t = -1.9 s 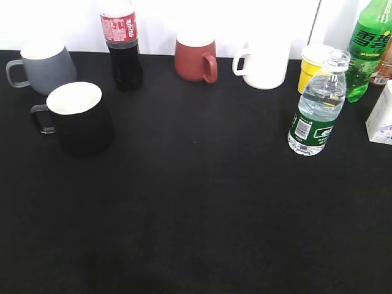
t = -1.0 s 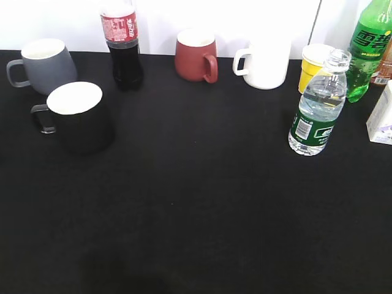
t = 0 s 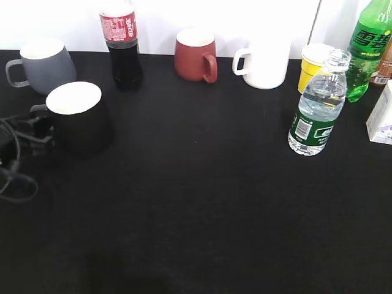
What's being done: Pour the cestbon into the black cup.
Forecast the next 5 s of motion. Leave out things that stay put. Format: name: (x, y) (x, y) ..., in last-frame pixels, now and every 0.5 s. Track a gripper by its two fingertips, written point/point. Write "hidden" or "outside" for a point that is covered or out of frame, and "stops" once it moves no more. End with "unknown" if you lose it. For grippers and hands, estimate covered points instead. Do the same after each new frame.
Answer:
black mug with white interior: (77, 118) (89, 116) (91, 99) (104, 91) (108, 92) (108, 93) (109, 96) (156, 132) (264, 167) (299, 160) (303, 149)
clear Cestbon water bottle with green label: (318, 105) (318, 105) (318, 105) (318, 105) (318, 105) (319, 105) (322, 102) (355, 85) (372, 69) (375, 52) (371, 55)
robot's left gripper: (28, 121)/(47, 121) (48, 101)/(60, 102) (71, 89)/(72, 89) (86, 55)/(88, 56) (87, 62)/(89, 63) (88, 62)/(89, 63) (90, 64)/(91, 65) (143, 89)/(144, 90) (246, 112)/(247, 114) (275, 100)/(276, 102) (277, 92)/(279, 94)
robot's right gripper: outside outside outside outside outside (315, 140)/(352, 135) (292, 113)/(319, 109) (314, 96)/(343, 88) (335, 76)/(369, 57) (340, 58)/(373, 15) (352, 56)/(378, 10)

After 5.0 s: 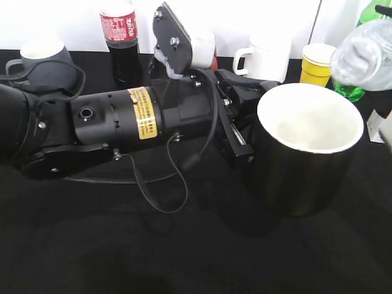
black mug with white interior: (303, 149) (302, 148) (299, 152) (298, 151) (270, 125) (176, 82) (134, 102) (113, 111) stops
clear Cestbon water bottle with green label: (371, 55) (369, 56) (366, 62) (369, 60) (384, 44) (379, 58) (375, 62) (346, 78) (317, 95) stops
robot's left gripper: (277, 92)/(279, 94) (275, 92)/(277, 94) (272, 96)/(274, 98) (272, 99)/(274, 100) (265, 86)/(267, 87) (124, 59)/(126, 60) (88, 93)/(89, 94) (51, 124)/(66, 127) (39, 87)/(55, 93) (39, 86)/(54, 91) (28, 137)/(46, 140)
robot's right gripper: (352, 56)/(378, 10) (366, 49)/(387, 4) (369, 48)/(386, 3) (374, 44)/(389, 1) (360, 33)/outside (375, 21)/outside (358, 36)/(391, 33) (338, 62)/(369, 58) (289, 107)/(314, 102) (300, 125)/(334, 118) outside

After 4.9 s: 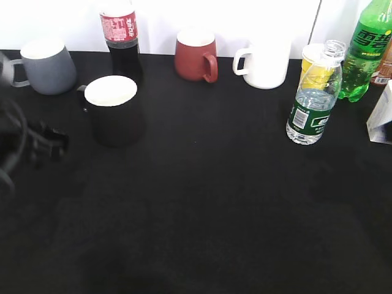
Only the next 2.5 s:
robot's left gripper: (49, 140)/(66, 142) outside outside outside stops
robot's right gripper: (385, 131)/outside outside stops

